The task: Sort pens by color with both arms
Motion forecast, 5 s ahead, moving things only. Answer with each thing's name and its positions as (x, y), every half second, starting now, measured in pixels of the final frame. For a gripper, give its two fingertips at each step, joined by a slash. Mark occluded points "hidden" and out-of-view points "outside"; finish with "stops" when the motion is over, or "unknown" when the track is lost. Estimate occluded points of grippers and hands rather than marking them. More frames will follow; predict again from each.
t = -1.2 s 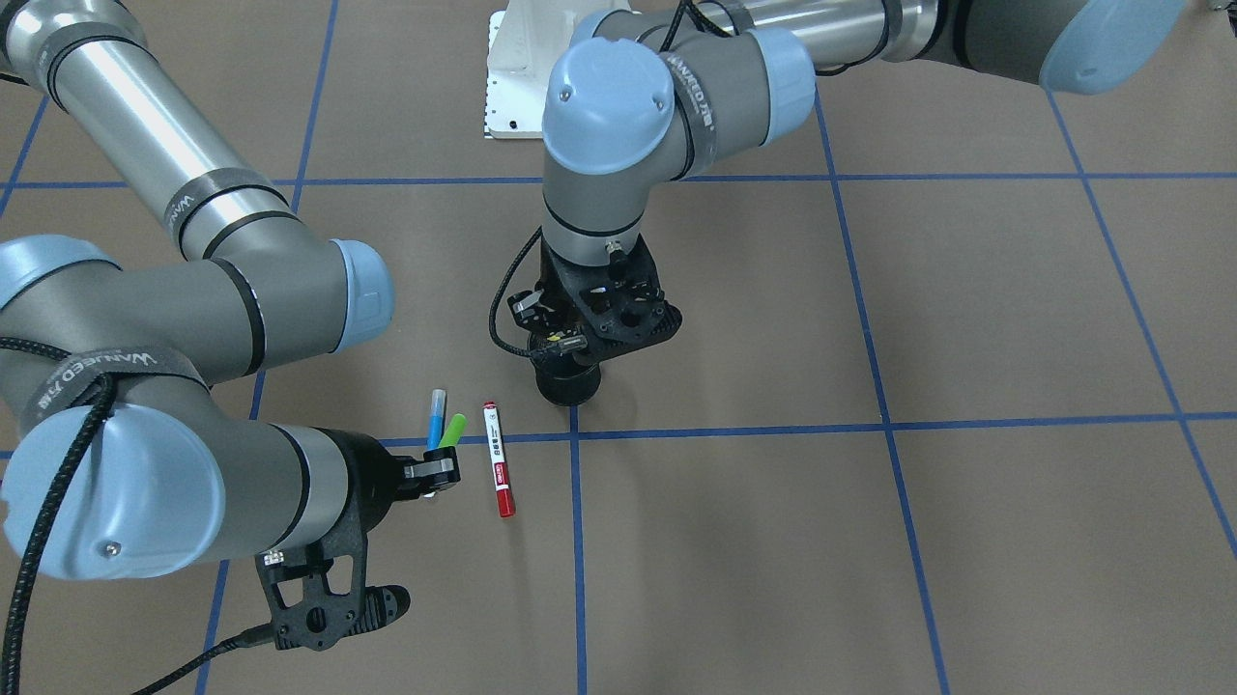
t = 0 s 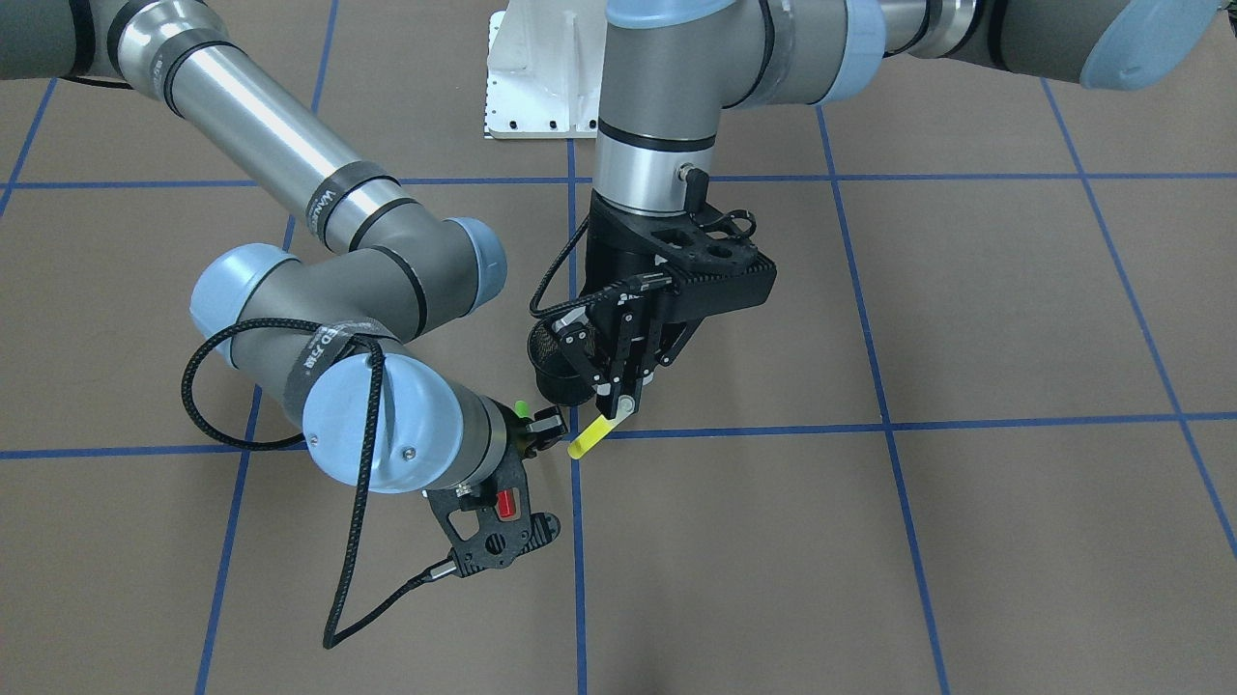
green pen: (524, 442) hidden (557, 468) (573, 466) stops
yellow pen: (601, 427) (627, 460) (653, 479) (672, 498) (670, 499) (656, 492) (636, 483) stops
robot's left gripper: (624, 409)/(609, 413) (648, 436)/(633, 441) (688, 457)/(675, 462) (706, 472)/(695, 477) (680, 457)/(669, 461) (673, 456)/(662, 461) (678, 430)/(622, 443) (711, 436)/(630, 447) (894, 419)/(803, 434) (1150, 397)/(1046, 404) outside/(1201, 419)
robot's right gripper: (528, 451)/(514, 457) (541, 442)/(525, 449) (541, 444)/(492, 461) (455, 484)/(394, 499) (379, 506)/(290, 521) (308, 491)/(216, 504) (274, 474)/(177, 481) (259, 478)/(161, 482) (17, 469)/outside outside outside

